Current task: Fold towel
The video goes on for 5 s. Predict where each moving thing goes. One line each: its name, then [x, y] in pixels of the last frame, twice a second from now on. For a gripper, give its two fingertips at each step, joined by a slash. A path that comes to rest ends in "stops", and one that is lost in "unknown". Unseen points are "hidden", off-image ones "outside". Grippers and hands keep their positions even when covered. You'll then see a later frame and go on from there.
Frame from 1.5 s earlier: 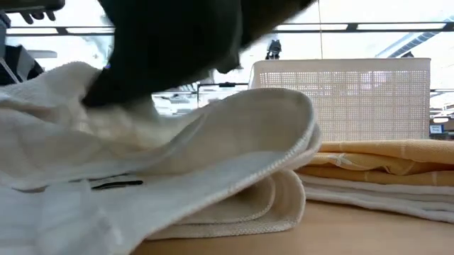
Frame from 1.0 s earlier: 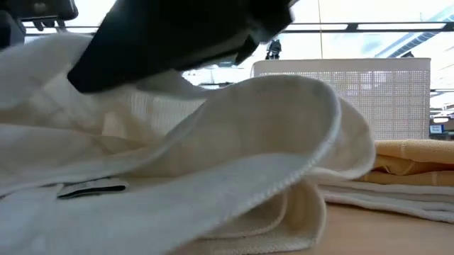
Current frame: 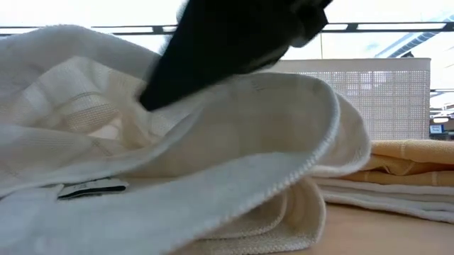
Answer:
cream plaid towel: [163, 152] [153, 142] [143, 132] [168, 122] [333, 113] [333, 137] [334, 153] [337, 157] [335, 159] [324, 141] [312, 136]
robot's left gripper: outside [51, 102]/[43, 92] [59, 48]/[59, 48] outside outside outside outside outside outside outside outside
robot's right gripper: [137, 111]/[153, 108] [193, 168]/[202, 155] [263, 38]/[263, 38] outside outside outside outside outside outside outside outside

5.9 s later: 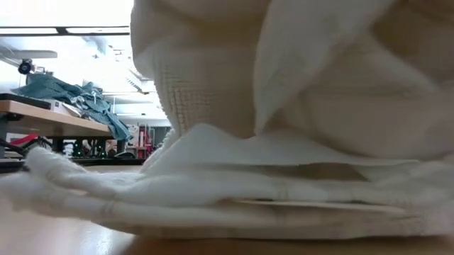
cream plaid towel: [291, 127] [291, 131] [291, 138] [294, 138] [292, 138] [293, 136] [301, 141] [292, 141] [284, 138] [290, 140] [299, 143]
robot's left gripper: outside outside outside outside outside outside outside outside outside [138, 13]/outside [171, 88]/[173, 82]

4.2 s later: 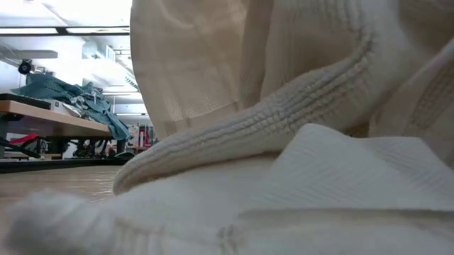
cream plaid towel: [284, 138] [293, 141] [303, 145] [281, 117] [256, 94] [239, 89] [223, 83] [216, 77] [229, 85] [238, 107] [229, 105]
robot's left gripper: outside [159, 74]/[160, 56] [171, 10]/[171, 9] outside outside outside outside outside outside [151, 23]/[151, 23] [151, 23]/[151, 23]
robot's right gripper: outside outside outside outside outside outside outside outside outside [417, 22]/[417, 22] [392, 28]/[392, 28]

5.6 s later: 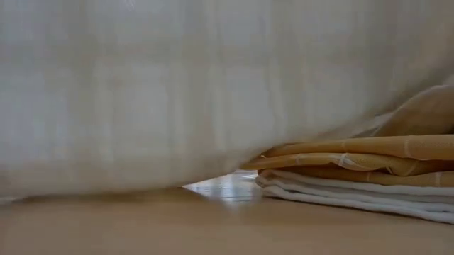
cream plaid towel: [213, 81] [199, 99] [195, 117] [207, 124] [220, 130] [233, 143] [241, 159] [241, 163] stops
robot's left gripper: outside outside outside outside outside outside [133, 69]/[136, 72] [89, 75]/[87, 71] [39, 142]/[47, 136] [58, 199]/[74, 186] [62, 154]/[70, 140]
robot's right gripper: outside outside outside outside outside outside [364, 67]/[359, 65] [360, 34]/[348, 34] [332, 11]/[321, 17] [331, 32]/[320, 34] [326, 28]/[316, 31]

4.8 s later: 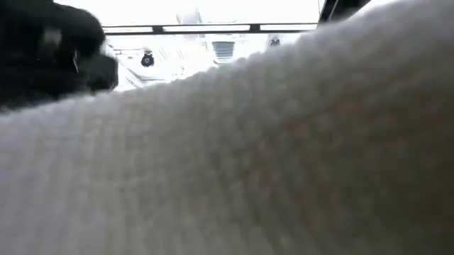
cream plaid towel: [241, 163] [241, 163] [241, 163] [238, 163] [238, 159] [241, 162] [241, 163] [246, 156] [284, 124] [359, 93] [362, 11]
robot's left gripper: [58, 197]/[70, 186] [57, 152]/[68, 147] [115, 215]/[132, 198] [138, 101]/[138, 101] [133, 66]/[133, 66] [101, 129]/[101, 129] [92, 149]/[92, 149] [108, 104]/[108, 104] [112, 17]/[113, 15] [140, 36]/[146, 28] outside
robot's right gripper: [330, 30]/[319, 33] [316, 20]/[308, 26] [319, 44]/[309, 45] [283, 32]/[274, 34] [233, 51]/[226, 59] [208, 151]/[213, 156] [203, 180]/[206, 182] [204, 134]/[204, 134] outside outside outside

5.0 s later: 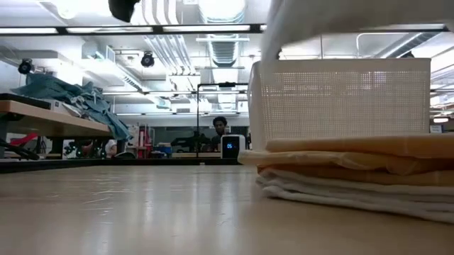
cream plaid towel: [362, 11] hidden hidden hidden hidden hidden hidden [372, 44] [334, 66] [296, 89] [233, 98]

